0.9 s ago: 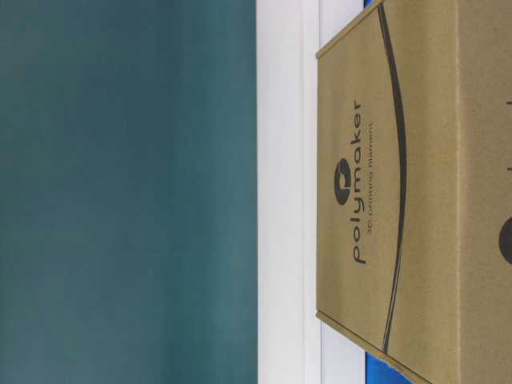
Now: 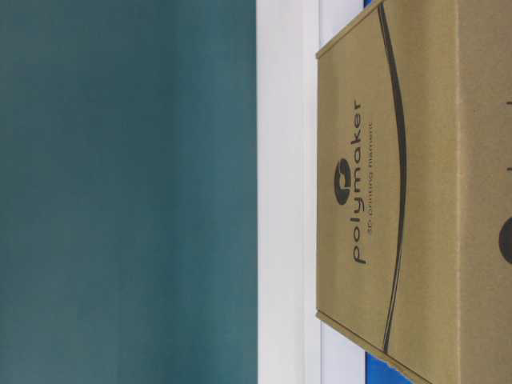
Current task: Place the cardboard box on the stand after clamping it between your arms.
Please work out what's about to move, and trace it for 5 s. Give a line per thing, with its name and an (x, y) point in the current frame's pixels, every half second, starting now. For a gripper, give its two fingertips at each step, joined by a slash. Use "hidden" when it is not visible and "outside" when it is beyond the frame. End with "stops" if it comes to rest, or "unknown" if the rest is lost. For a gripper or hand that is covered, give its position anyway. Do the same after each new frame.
brown cardboard box: (440, 189) (440, 189) (440, 189) (440, 189) (440, 188) (421, 193) (306, 190) (243, 182) (234, 179) (235, 176) (234, 174)
left gripper: outside outside outside outside (408, 349)/(413, 362) (379, 356)/(384, 367) (250, 349)/(255, 360) (198, 346)/(203, 357) (194, 339)/(199, 350) (198, 330)/(202, 341) (199, 318)/(203, 329)
right gripper: outside outside outside outside (401, 24)/(405, 13) (381, 32)/(385, 20) (280, 22)/(284, 11) (222, 21)/(226, 10) (219, 30)/(224, 18) (228, 40)/(232, 29) (237, 49)/(242, 37)

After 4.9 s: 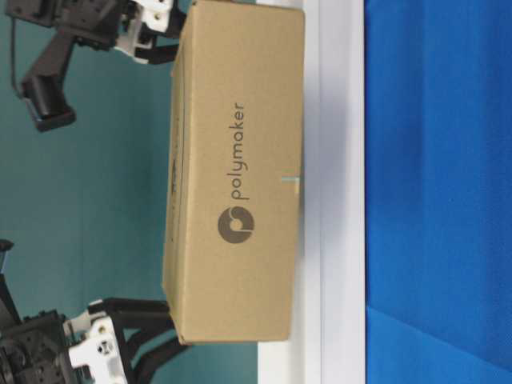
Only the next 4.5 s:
brown cardboard box: (236, 174) (228, 175) (231, 185) (240, 185) (252, 184) (255, 180) stops
left gripper: (200, 322)/(204, 334) (197, 298)/(201, 309) (219, 298)/(225, 306) (228, 298)/(234, 306) (237, 296)/(243, 304) (240, 293)/(246, 301) (225, 302)/(229, 309) outside outside outside
right gripper: (234, 48)/(239, 37) (248, 53)/(254, 41) (238, 79)/(243, 69) (246, 80)/(251, 70) (262, 77)/(266, 67) (265, 74)/(269, 65) (263, 55)/(267, 46) outside outside outside

